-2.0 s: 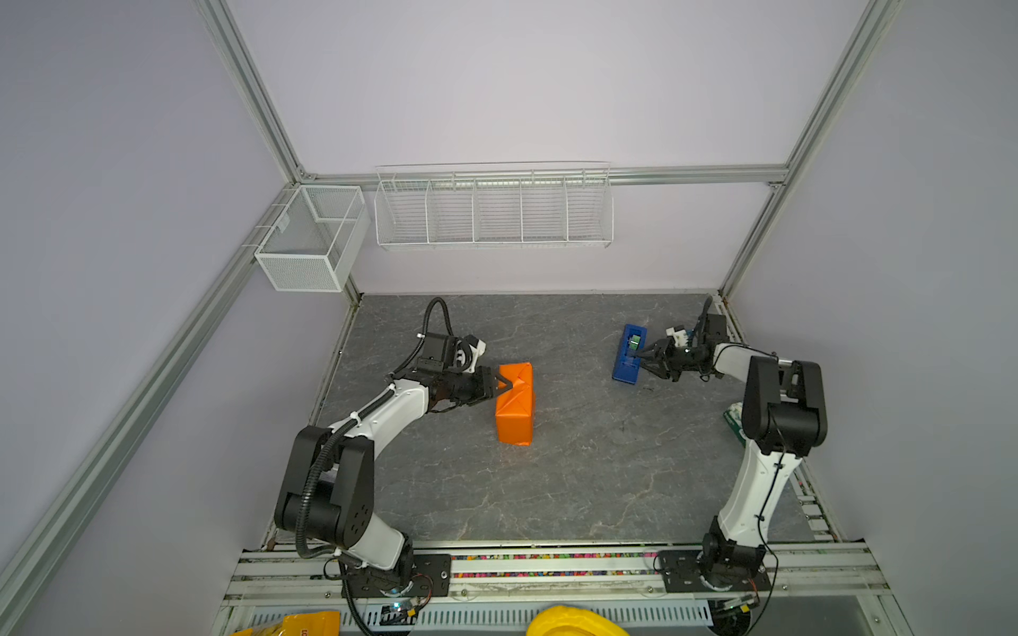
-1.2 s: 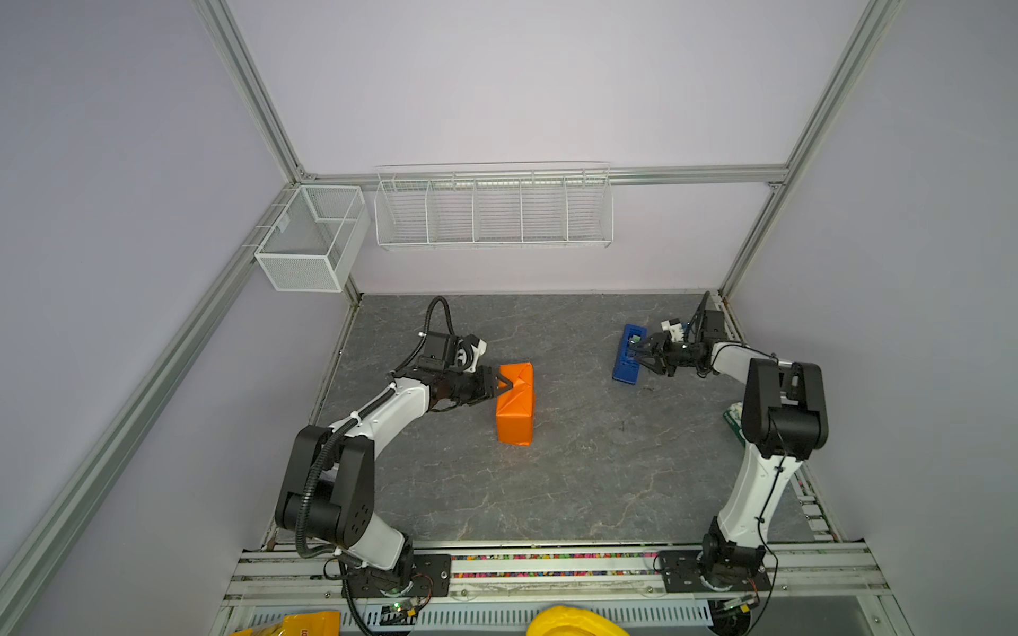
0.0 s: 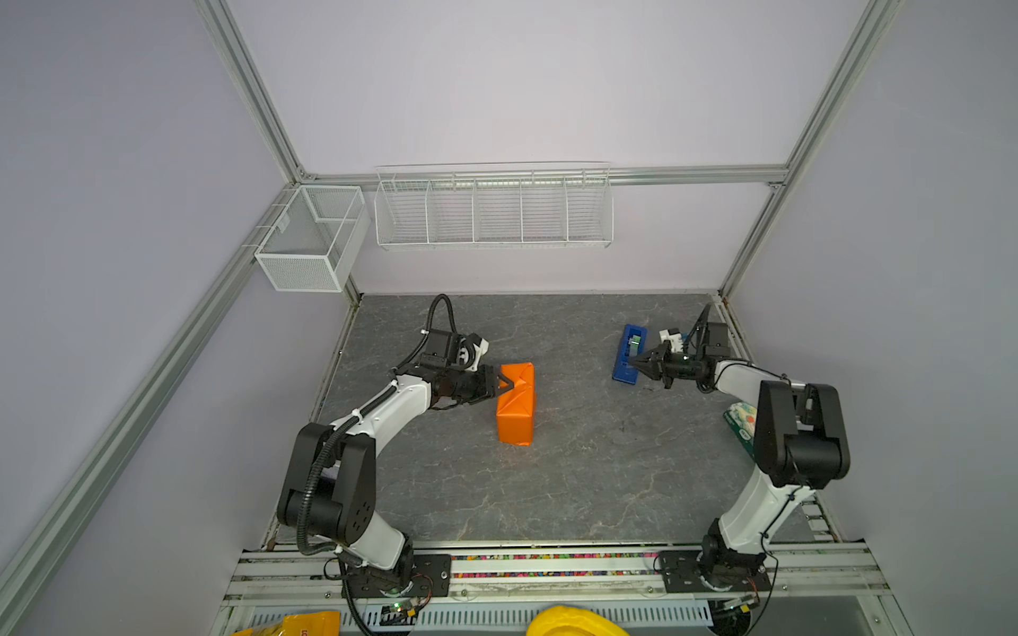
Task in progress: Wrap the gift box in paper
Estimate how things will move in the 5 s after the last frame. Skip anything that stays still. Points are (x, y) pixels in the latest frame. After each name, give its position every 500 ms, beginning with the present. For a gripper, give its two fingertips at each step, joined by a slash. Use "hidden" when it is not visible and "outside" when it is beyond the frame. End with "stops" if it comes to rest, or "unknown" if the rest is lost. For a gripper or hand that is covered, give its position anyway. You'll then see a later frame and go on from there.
orange wrapped gift box: (514, 402) (514, 402) (528, 406) (545, 412) stops
left gripper: (514, 386)/(514, 383) (514, 386)/(514, 383) (528, 388)/(528, 385) (545, 393)/(546, 388) (550, 395)/(552, 391) (550, 396)/(552, 391) (550, 396)/(552, 391) (546, 392)/(548, 388) (540, 387)/(542, 382) (552, 388)/(553, 383) (552, 389)/(554, 385)
right gripper: (628, 359)/(631, 364) (620, 385)/(621, 388) (609, 397)/(611, 400) (570, 391)/(573, 396) (554, 402)/(557, 406) stops

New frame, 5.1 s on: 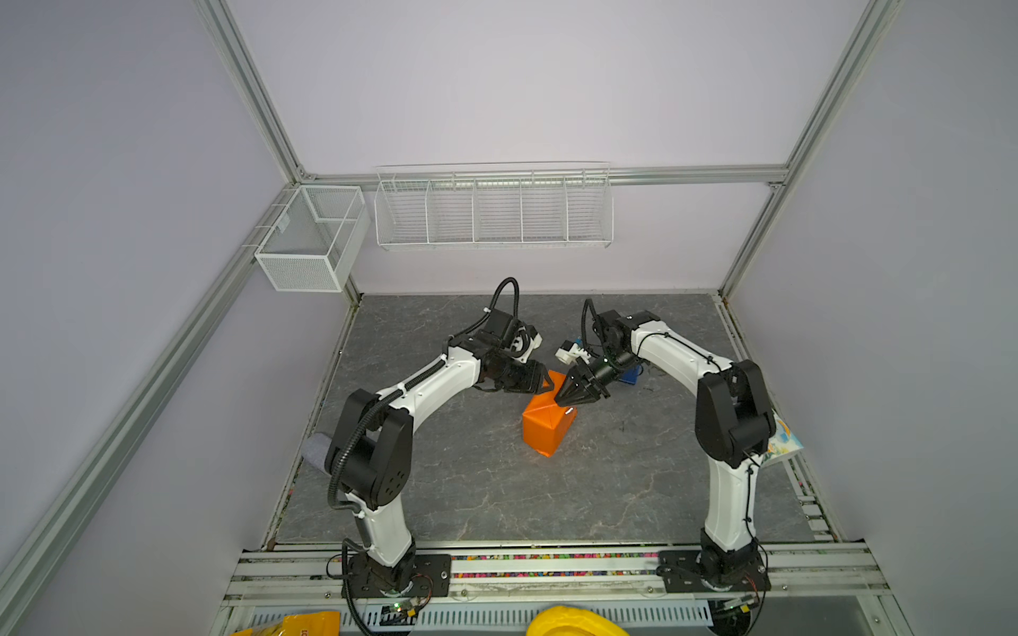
left gripper: (552, 390)/(553, 385) (552, 390)/(553, 385) (553, 390)/(555, 385) (553, 392)/(555, 387) (552, 396)/(555, 391) (550, 396)/(553, 390) (547, 396)/(550, 390) (550, 404)/(557, 397) (557, 418)/(566, 411) (555, 424)/(564, 417) (550, 402)/(561, 395)
right gripper: (555, 401)/(560, 405) (566, 415)/(569, 420) (574, 426)/(579, 431) (579, 419)/(584, 423) (579, 411)/(583, 414) (573, 388)/(576, 391) (558, 386)/(562, 391) (558, 386)/(562, 391) (590, 370)/(593, 375) (606, 376)/(609, 380) (611, 377)/(615, 382)

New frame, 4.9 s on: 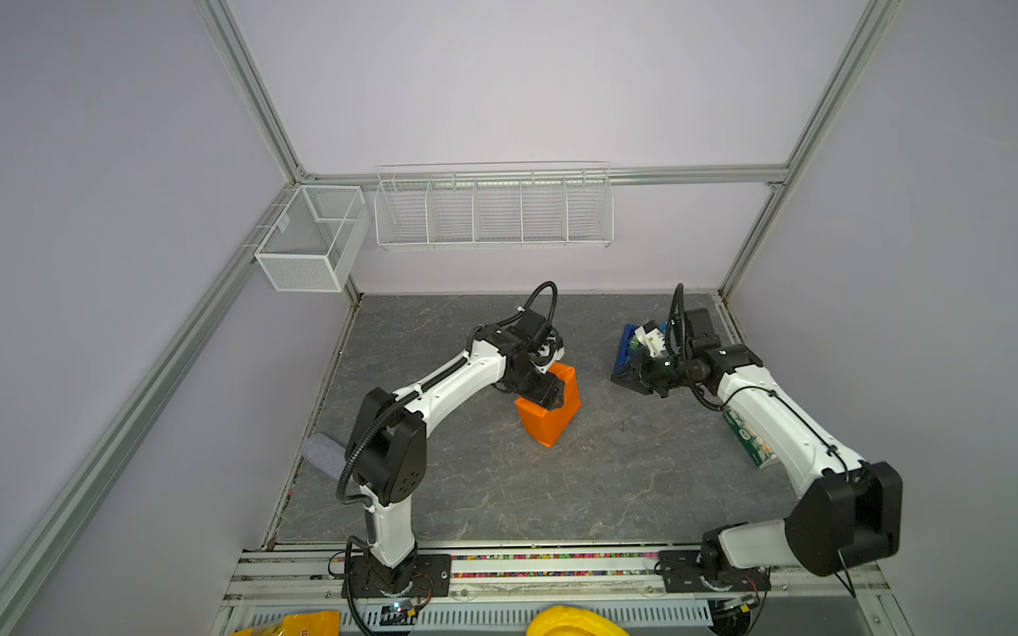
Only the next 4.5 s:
orange wrapped gift box: (549, 404) (544, 366) (541, 369) (538, 372) (528, 380) stops
left gripper: (553, 410)/(563, 404) (536, 369)/(550, 359) (530, 372)/(545, 363) (525, 375)/(539, 367) (519, 378)/(530, 374) (512, 377)/(521, 371) (483, 391)/(487, 378) (445, 411)/(442, 390) (440, 405)/(436, 383) (436, 399)/(431, 377)
right gripper: (611, 377)/(614, 382) (614, 380)/(617, 383) (614, 383)/(618, 387) (614, 386)/(619, 391) (639, 377)/(638, 383) (655, 384)/(654, 394) (667, 389)/(665, 402) (668, 390)/(667, 403) (665, 386)/(663, 402) (662, 382)/(660, 401)

